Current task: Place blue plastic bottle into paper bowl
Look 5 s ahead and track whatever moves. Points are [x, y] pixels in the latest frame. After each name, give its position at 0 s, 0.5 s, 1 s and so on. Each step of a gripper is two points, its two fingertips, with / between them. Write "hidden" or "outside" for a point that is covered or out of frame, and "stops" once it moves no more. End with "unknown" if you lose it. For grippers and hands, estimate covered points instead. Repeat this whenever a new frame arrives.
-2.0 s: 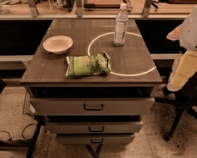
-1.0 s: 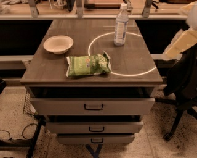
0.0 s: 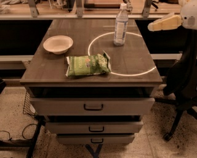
robot gripper with yellow fingers: [149, 27]/[179, 1] [145, 26]/[175, 1] [137, 30]/[166, 6] [128, 33]/[155, 13] [123, 36]/[149, 19] [119, 34]/[143, 19] [115, 31]/[138, 17] [113, 25]/[129, 16] [112, 23]/[124, 16] [111, 23]/[120, 17] [111, 24]/[116, 18]

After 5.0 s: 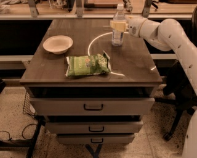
clear plastic bottle with blue label: [119, 26] [110, 19] [101, 12] [91, 9] [76, 15] [60, 22] [54, 25] [54, 24] [56, 24] [59, 27] [59, 30]
robot gripper with yellow fingers: [111, 24]/[116, 18] [102, 15]/[106, 11] [93, 7]/[96, 4] [81, 3]/[85, 2] [65, 10]/[70, 6] [50, 17]/[56, 11] [42, 21]/[49, 14] [43, 21]/[50, 14] [46, 22]/[51, 15] [49, 26]/[55, 18] [50, 28]/[56, 21]

